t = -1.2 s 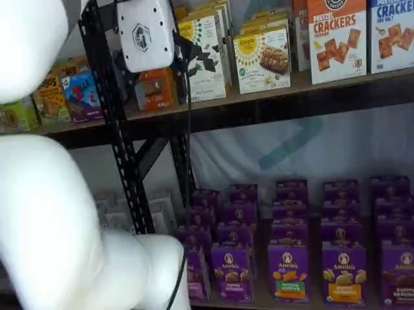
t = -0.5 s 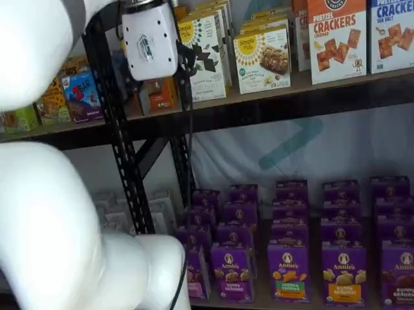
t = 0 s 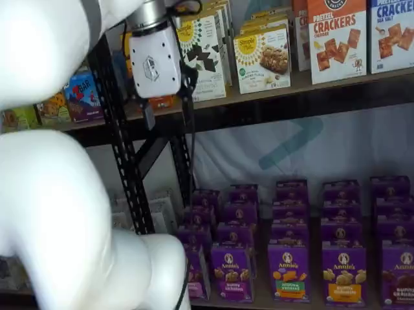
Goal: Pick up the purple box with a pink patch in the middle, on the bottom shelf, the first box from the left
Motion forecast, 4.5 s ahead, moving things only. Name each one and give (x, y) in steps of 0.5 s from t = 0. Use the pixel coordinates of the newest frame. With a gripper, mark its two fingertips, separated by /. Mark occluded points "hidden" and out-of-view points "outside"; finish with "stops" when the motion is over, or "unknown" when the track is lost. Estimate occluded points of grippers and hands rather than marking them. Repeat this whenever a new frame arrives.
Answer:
gripper: (152, 125)/(187, 122) (158, 145)/(191, 144) (168, 172)/(199, 170) (167, 197)/(195, 198) (164, 210)/(192, 213) (167, 220)/(193, 221) (170, 230)/(196, 230) (171, 242)/(196, 243) (171, 249)/(196, 250) (174, 246)/(197, 247)

